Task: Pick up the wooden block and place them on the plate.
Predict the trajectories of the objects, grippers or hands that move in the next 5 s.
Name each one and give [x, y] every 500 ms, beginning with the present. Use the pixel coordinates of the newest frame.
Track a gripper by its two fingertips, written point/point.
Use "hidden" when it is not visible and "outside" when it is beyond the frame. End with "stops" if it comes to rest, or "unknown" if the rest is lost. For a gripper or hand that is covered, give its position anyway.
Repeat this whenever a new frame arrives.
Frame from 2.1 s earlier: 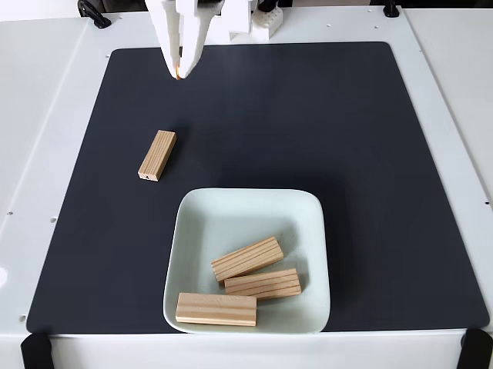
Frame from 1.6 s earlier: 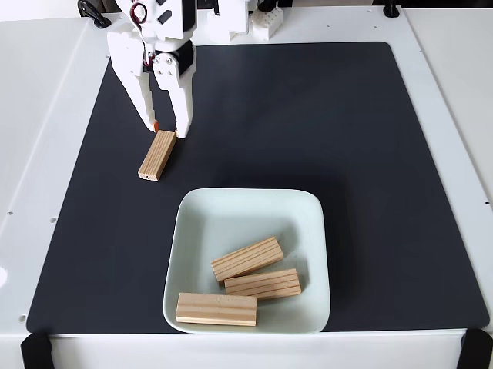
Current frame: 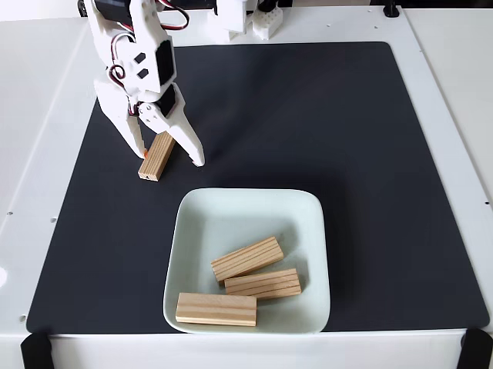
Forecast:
wooden block: [157, 155] [169, 158] [175, 140] [236, 68] hidden hidden [259, 211] [242, 224] [245, 242] [246, 251] [243, 246]
gripper: [151, 162]/[195, 172] [159, 165]/[190, 172] [164, 162]/[175, 164] [214, 86]/[227, 87] outside [288, 45]/[292, 16] [243, 208]/[244, 210] [238, 218]/[237, 224] [238, 220]/[238, 226] [238, 214]/[238, 259] [237, 217]/[237, 224]

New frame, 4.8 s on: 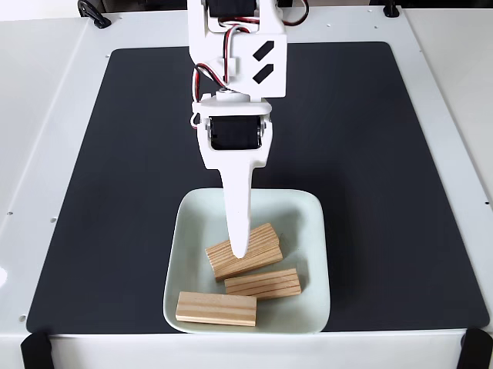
gripper: [238, 218]/[238, 252] [236, 200]/[236, 201] outside outside [288, 33]/[288, 33] [263, 87]/[263, 87] [250, 88]/[250, 88] stops

